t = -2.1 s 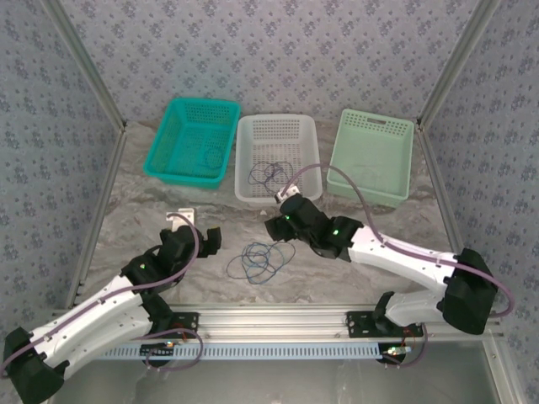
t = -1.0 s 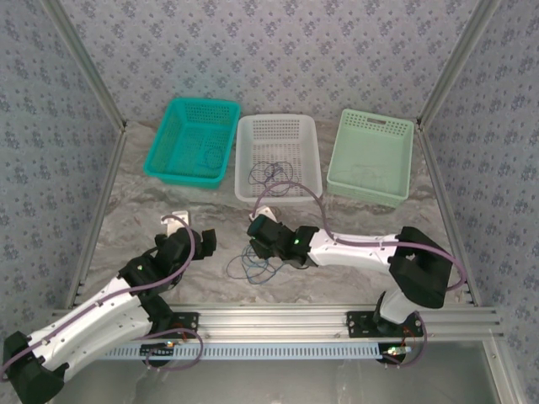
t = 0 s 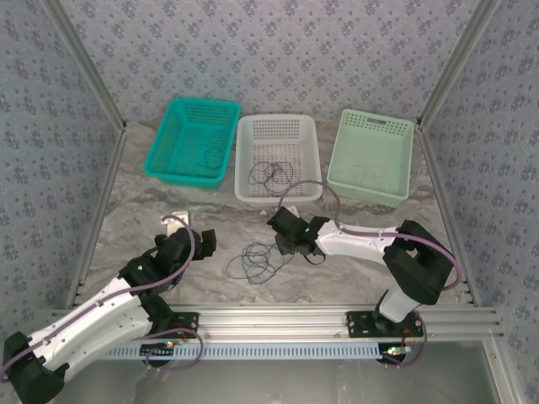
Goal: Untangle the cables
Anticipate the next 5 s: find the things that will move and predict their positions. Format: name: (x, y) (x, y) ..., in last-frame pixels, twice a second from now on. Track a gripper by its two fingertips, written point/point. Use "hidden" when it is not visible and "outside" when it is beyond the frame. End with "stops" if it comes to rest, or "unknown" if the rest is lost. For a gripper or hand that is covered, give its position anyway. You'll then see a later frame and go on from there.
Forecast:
white cable: (271, 247) (275, 248) (279, 249) (283, 250) (282, 247) (284, 233) (284, 219) (284, 212) (282, 208) (282, 205) (283, 204)
robot's left gripper: (175, 234)/(207, 231) (176, 234)/(207, 231) (176, 234)/(207, 230) (209, 230)/(237, 234) (256, 227)/(277, 240) (276, 227)/(278, 228) (286, 212)/(286, 212) (289, 206)/(289, 206) (289, 204)/(289, 204) (286, 199)/(286, 200) (284, 203)/(284, 203)
robot's right gripper: (284, 242)/(297, 237) (287, 243)/(297, 240) (290, 241)/(290, 240) (298, 242)/(298, 242) (295, 239)/(295, 239) (296, 238)/(296, 238) (293, 238)/(310, 232) (280, 236)/(301, 228) (283, 227)/(297, 222) (278, 222)/(300, 214) (274, 216)/(293, 208)

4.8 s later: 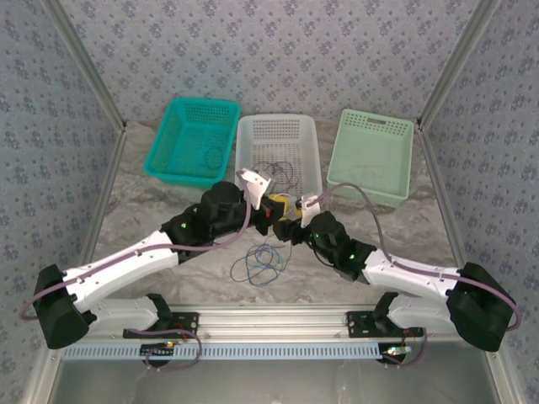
white cable: (282, 204) (284, 204) (287, 196) (282, 201) (282, 202) (283, 199) (296, 176) (320, 147) (348, 127) (382, 137) (376, 155)
robot's left gripper: (287, 202)/(287, 202) (283, 202)/(283, 202) (278, 199)/(278, 199) (275, 198)/(275, 198) (279, 198)/(279, 198) (279, 196)/(280, 197) (252, 187)/(279, 199) (242, 205)/(270, 216) (241, 218)/(269, 227) (227, 231)/(255, 238) (217, 235)/(245, 240)
robot's right gripper: (275, 217)/(294, 210) (280, 209)/(290, 204) (296, 202)/(297, 202) (302, 204)/(310, 199) (282, 213)/(302, 200) (284, 199)/(287, 197) (296, 183)/(297, 182) (333, 139)/(334, 139) (363, 129)/(364, 129) (387, 132)/(388, 132) (375, 151)/(376, 151)

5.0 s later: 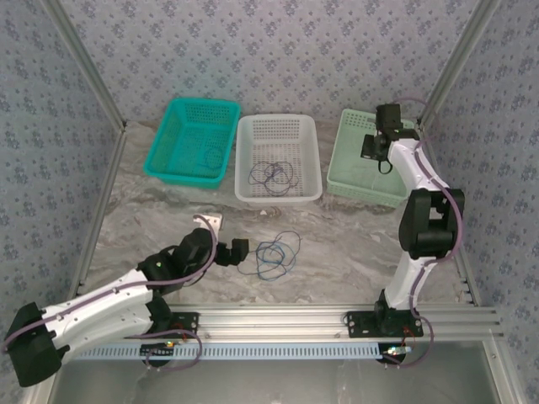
robot's right gripper: (375, 152)/(375, 152) (372, 165)/(373, 166) (365, 164)/(380, 167) (360, 156)/(388, 164) (363, 153)/(391, 162) (363, 143)/(392, 153) (337, 155)/(367, 159) (312, 189)/(338, 185) (293, 229)/(314, 222) (292, 244)/(309, 239) (296, 250)/(313, 247)

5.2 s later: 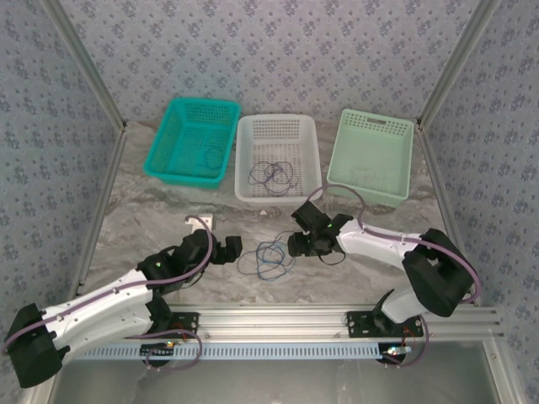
purple cable: (270, 253) (273, 252) (276, 251) (291, 245) (300, 242) (298, 240) (296, 238) (295, 236) (295, 235) (294, 230) (287, 211)
blue cable: (274, 258) (275, 259) (276, 260) (290, 259) (298, 258) (296, 258) (295, 257) (293, 257) (293, 258) (298, 252) (288, 268)
robot's left gripper: (208, 238)/(236, 238) (208, 238)/(236, 238) (208, 238)/(236, 238) (216, 238)/(244, 240) (263, 225)/(287, 239) (280, 224)/(293, 234) (284, 216)/(284, 216) (293, 209)/(293, 209) (295, 207)/(295, 207) (256, 201)/(279, 216) (247, 216)/(275, 230)
robot's right gripper: (294, 249)/(310, 248) (297, 253)/(305, 253) (305, 252)/(306, 252) (322, 227)/(323, 227) (313, 231)/(313, 230) (305, 234)/(306, 233) (312, 230)/(313, 230) (308, 230)/(324, 221) (305, 233)/(318, 225) (312, 192)/(313, 191) (304, 166)/(305, 166)

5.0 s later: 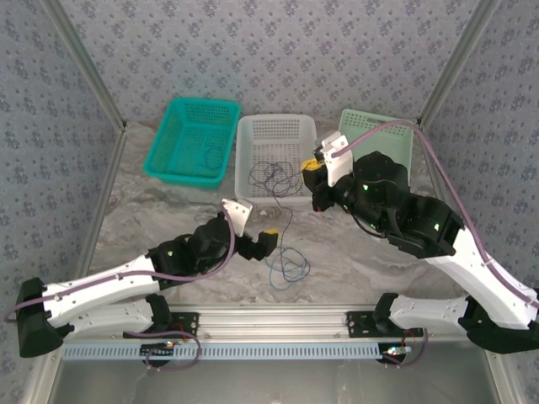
purple cable: (287, 211) (292, 186) (292, 163) (291, 157) (300, 151) (307, 150) (307, 151) (303, 148) (333, 131) (363, 114) (393, 97)
blue cable: (288, 268) (287, 267) (291, 265) (292, 252) (306, 241) (307, 259) (303, 258) (303, 260) (305, 249) (307, 238) (308, 227)
robot's left gripper: (247, 216)/(275, 230) (246, 228)/(273, 241) (258, 233)/(284, 247) (285, 231)/(308, 253) (290, 211)/(314, 229) (289, 217)/(314, 237) (287, 219)/(310, 243) (306, 209)/(330, 233) (298, 217)/(308, 224) (272, 230)/(283, 236) (250, 235)/(253, 237)
robot's right gripper: (304, 166)/(305, 165) (326, 119)/(327, 118) (325, 84)/(325, 83) (321, 80)/(322, 80) (324, 79)/(325, 79) (337, 76)/(338, 76) (338, 76)/(339, 76) (331, 76)/(332, 76) (365, 45)/(365, 45) (412, 22)/(412, 22) outside

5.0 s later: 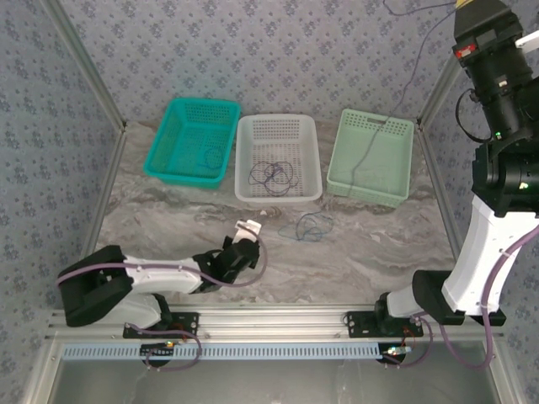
purple cable: (393, 97) (371, 98) (348, 110) (334, 120) (333, 128) (318, 177) (299, 164) (297, 166) (294, 169) (291, 178) (294, 194)
blue cable: (308, 227) (359, 235) (355, 234) (349, 235) (349, 233) (330, 229) (301, 208) (302, 214) (297, 216) (290, 226) (290, 236)
robot's left gripper: (250, 235)/(254, 236) (244, 210)/(272, 228) (313, 184)/(336, 210) (342, 173)/(361, 196) (353, 189)/(353, 189) (341, 175)/(341, 175) (305, 146)/(305, 146) (307, 145)/(307, 145) (301, 150)/(301, 150) (304, 159)/(304, 159) (308, 176)/(308, 176)
robot's right gripper: outside (403, 9)/(403, 10) (371, 32)/(371, 32) (355, 46)/(356, 47) (360, 56)/(361, 56) (344, 70)/(369, 74) (327, 182)/(352, 177) (301, 222)/(326, 207) (301, 219)/(326, 200) (300, 226)/(322, 208) (298, 216)/(317, 197)

